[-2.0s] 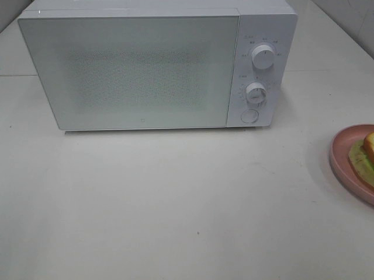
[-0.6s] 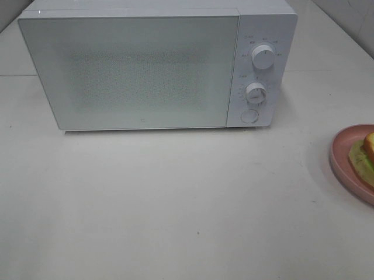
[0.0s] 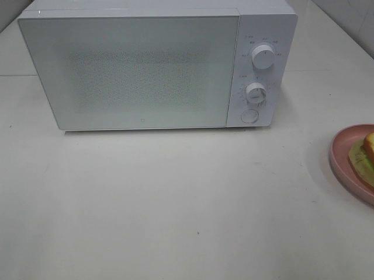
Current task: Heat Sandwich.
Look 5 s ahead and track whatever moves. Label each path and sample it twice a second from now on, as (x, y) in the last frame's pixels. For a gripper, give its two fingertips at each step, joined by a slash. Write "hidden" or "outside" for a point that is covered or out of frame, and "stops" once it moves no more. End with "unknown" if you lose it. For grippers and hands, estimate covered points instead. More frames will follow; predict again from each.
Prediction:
black robot gripper: outside outside outside (363, 65)/(368, 65) (349, 76)/(354, 76) (319, 98)/(324, 98) (293, 122)/(298, 122) (285, 132)/(290, 132) (287, 133)/(291, 135) (290, 133)/(292, 137) (287, 133)/(287, 136)

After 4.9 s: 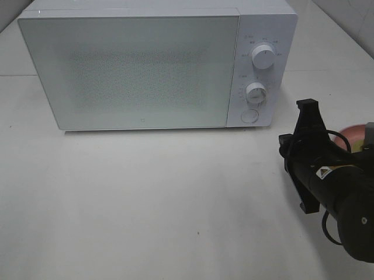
white microwave door: (134, 72) (134, 72) (134, 72) (134, 72) (134, 72) (134, 72) (134, 72) (121, 87) (98, 113) (84, 128) (76, 136)
black robot gripper: (290, 134)/(290, 138) (275, 127)/(275, 130) (259, 121)/(259, 125) (250, 118)/(251, 121) (254, 116)/(255, 119) (250, 116)/(251, 119) stops

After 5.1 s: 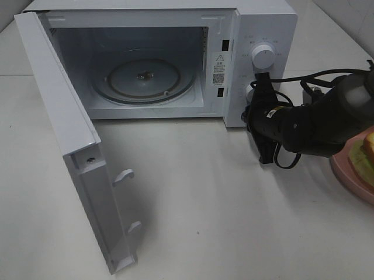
black robot gripper: (250, 113)/(250, 117) (249, 112)/(250, 116) (254, 120)/(257, 122) (271, 145)/(286, 146) (280, 156)/(318, 147) (299, 160)/(344, 143) (330, 153)/(373, 134) (316, 170)/(361, 153) (309, 181)/(354, 163) (314, 183)/(353, 169) (330, 181)/(345, 173)

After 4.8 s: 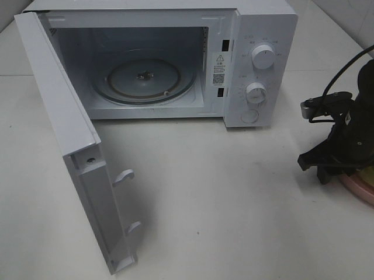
pink plate with sandwich: (372, 163) (373, 164) (373, 164) (373, 163) (373, 156) (373, 150) (373, 156) (345, 163) (317, 169) (276, 158) (250, 150)
black robot gripper: (324, 183)/(348, 173) (338, 179)/(345, 173) (351, 179)/(357, 174) (363, 180)/(370, 174) (359, 179)/(366, 173) (355, 175)/(362, 169) (346, 184)/(352, 177) (331, 193)/(336, 184) (316, 202)/(320, 191) (295, 193)/(299, 178) (279, 186)/(283, 172)

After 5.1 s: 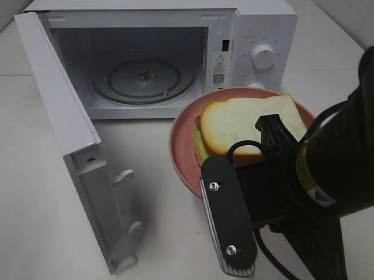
pink plate with sandwich: (246, 149) (236, 141) (231, 135) (214, 134) (186, 130) (164, 120) (148, 108) (142, 99) (139, 90) (143, 83) (143, 77)
black robot gripper: (276, 185)/(280, 171) (277, 172)/(280, 161) (279, 163)/(282, 152) (260, 161)/(262, 151) (228, 155)/(230, 145) (202, 140)/(204, 131) (182, 125)/(184, 116) (171, 114)/(173, 106) (164, 104)/(165, 96) (161, 96)/(162, 89) (159, 91)/(160, 85)

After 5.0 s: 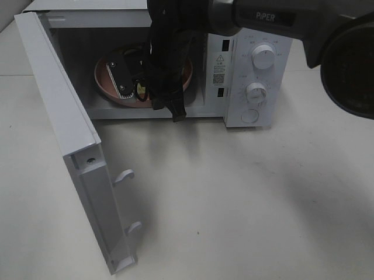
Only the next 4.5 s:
black robot gripper: (159, 91)/(160, 85) (160, 91)/(161, 85) (161, 93)/(162, 82) (162, 97)/(163, 78) (164, 100)/(165, 75) (175, 103)/(177, 74) (190, 107)/(193, 75) (215, 120)/(221, 88) (253, 142)/(266, 112) (309, 165)/(324, 135)

